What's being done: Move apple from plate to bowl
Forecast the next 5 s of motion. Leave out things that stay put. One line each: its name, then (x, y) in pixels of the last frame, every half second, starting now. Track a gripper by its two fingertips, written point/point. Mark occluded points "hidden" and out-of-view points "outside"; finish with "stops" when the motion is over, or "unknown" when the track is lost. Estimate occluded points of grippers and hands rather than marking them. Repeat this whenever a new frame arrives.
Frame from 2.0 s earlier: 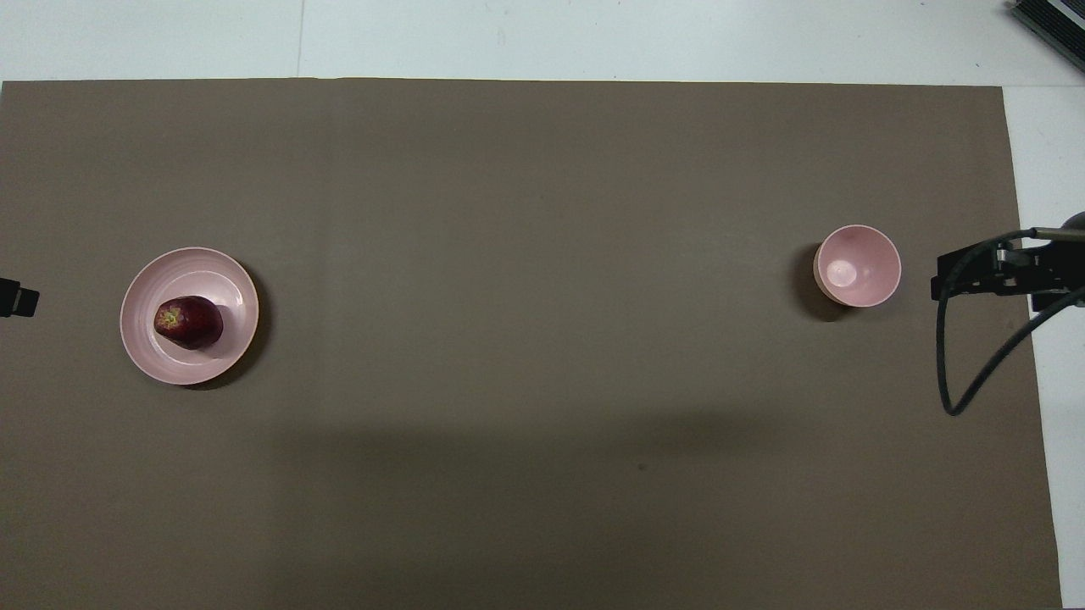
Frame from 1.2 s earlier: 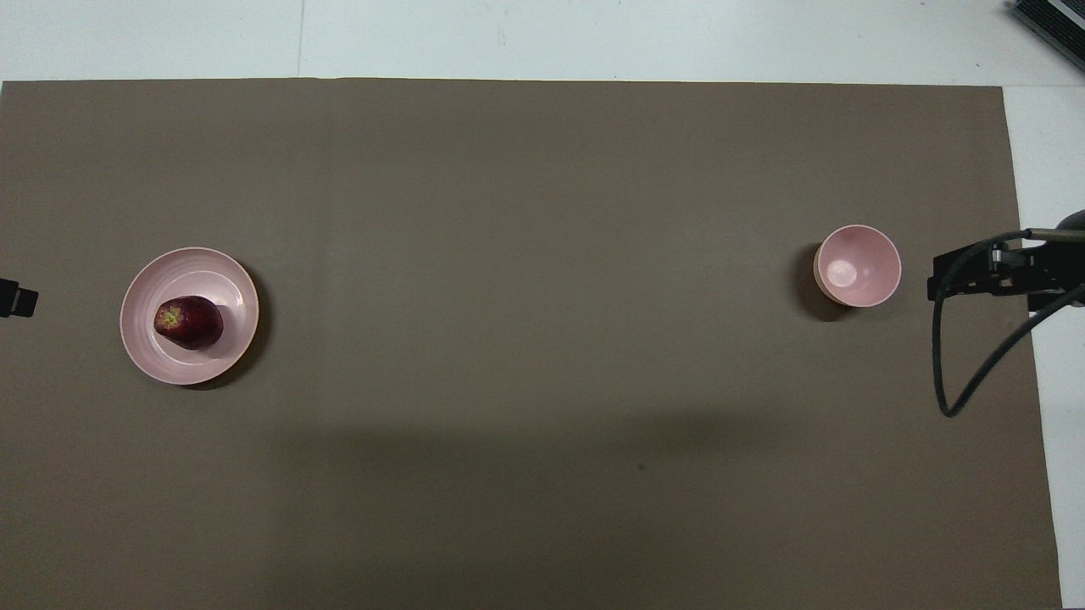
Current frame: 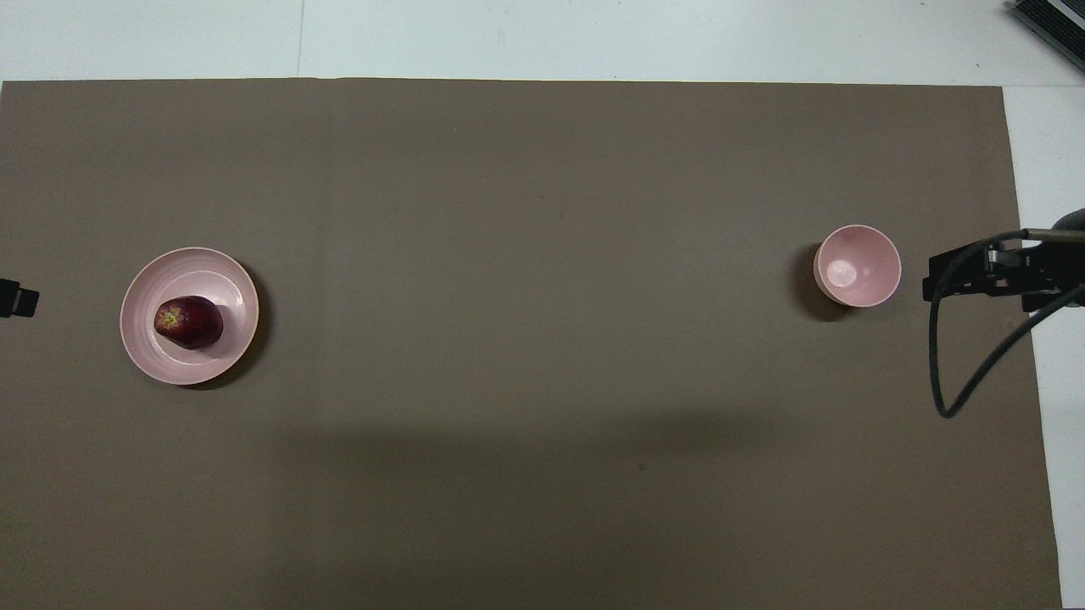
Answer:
dark red apple: (188, 322) (188, 322) (188, 322) (188, 322) (188, 322) (188, 322) (188, 322) (188, 322) (188, 318) (194, 298) (251, 281)
robot's left gripper: (18, 301)/outside (18, 301)/outside (20, 295)/outside (59, 284)/outside (111, 289)/(29, 271) (144, 300)/(71, 283) (195, 315)/(132, 303) (208, 325)/(150, 315) (204, 321)/(156, 313) (207, 299)/(158, 291) (266, 279)/(219, 276)
robot's right gripper: (1025, 301)/(931, 290) (1025, 302)/(931, 292) (1012, 303)/(918, 292) (929, 334)/(850, 295) (781, 361)/(724, 300) (679, 361)/(644, 290) (599, 349)/(578, 278) (559, 348)/(545, 278) (538, 350)/(527, 279) stops

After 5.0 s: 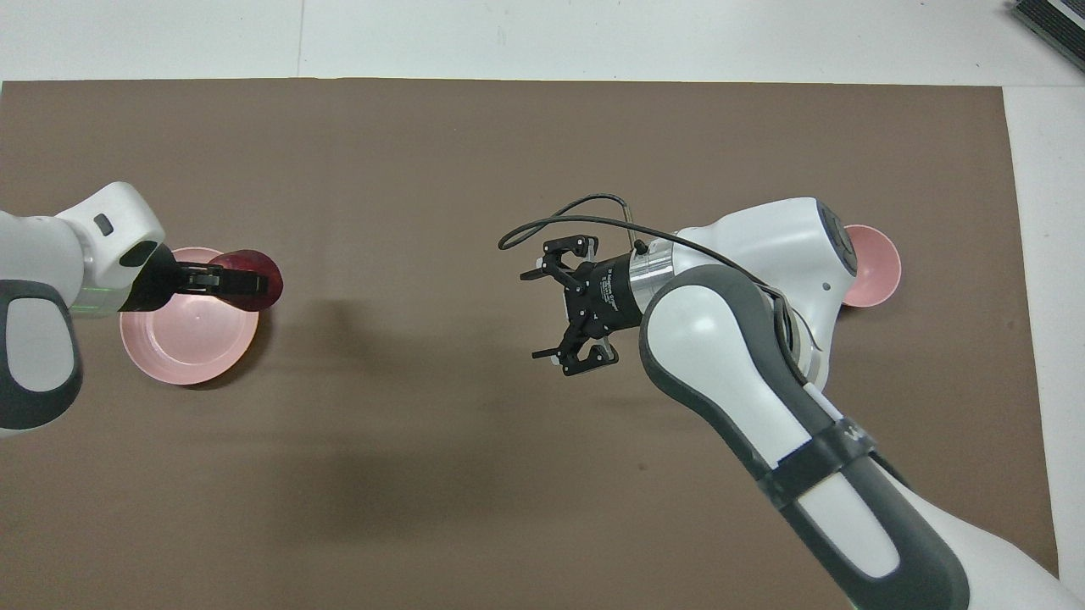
dark red apple: (246, 281) (365, 280) (438, 284) (476, 284) (495, 298) (496, 297) (494, 291) (509, 279) (569, 258) (643, 238) (737, 228)
robot's left gripper: (261, 280)/(213, 276) (373, 273)/(332, 282) (451, 272)/(415, 287) (482, 271)/(445, 290) (506, 288)/(468, 307) (504, 284)/(465, 304) (503, 281)/(465, 302) (497, 276)/(448, 302) (405, 286)/(343, 295) (294, 288)/(227, 281) (203, 259)/(119, 246)
robot's right gripper: (537, 350)/(526, 280) (532, 349)/(522, 278) (510, 349)/(505, 276) (503, 341)/(501, 267) (506, 331)/(502, 256) (498, 328)/(496, 261) (497, 324)/(495, 261) (502, 315)/(501, 254) (567, 295)/(561, 237) (649, 266)/(634, 208) (756, 249)/(729, 196)

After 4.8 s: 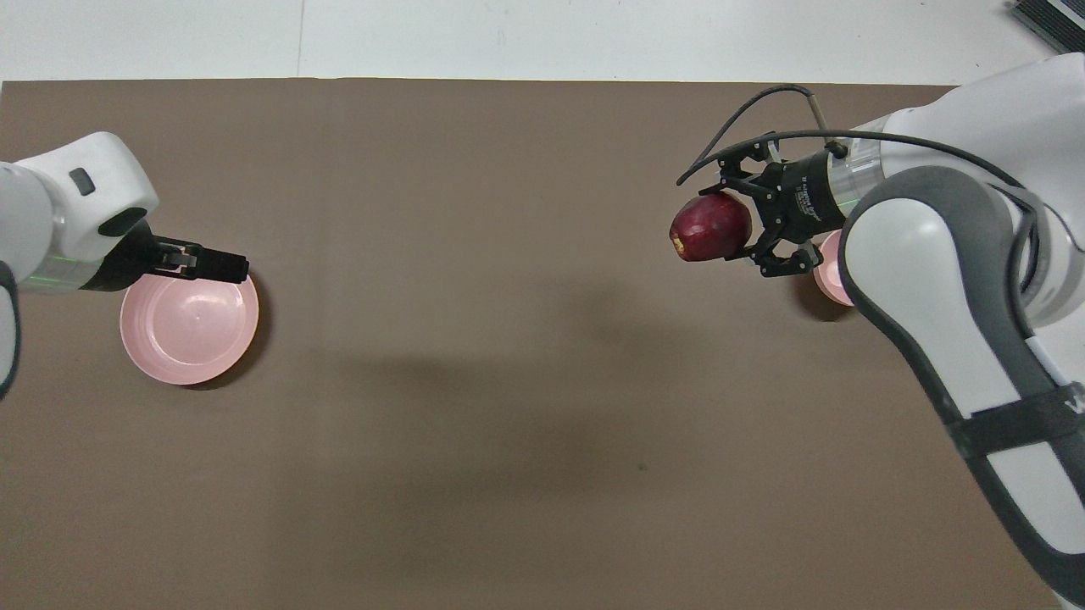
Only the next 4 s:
dark red apple: (710, 227) (790, 229) (843, 225) (864, 237) (856, 261) (856, 267) (849, 264) stops
robot's left gripper: (237, 267)/(159, 254) (127, 268)/(28, 251) (78, 273)/outside (58, 280)/outside (48, 293)/outside stops
robot's right gripper: (729, 251)/(707, 195) (813, 239)/(775, 196) (905, 212)/(854, 191) (883, 232)/(835, 216) (890, 252)/(843, 235) (887, 261)/(836, 242) (939, 247)/(872, 235) (996, 264)/(913, 255) (1052, 308)/(956, 298)

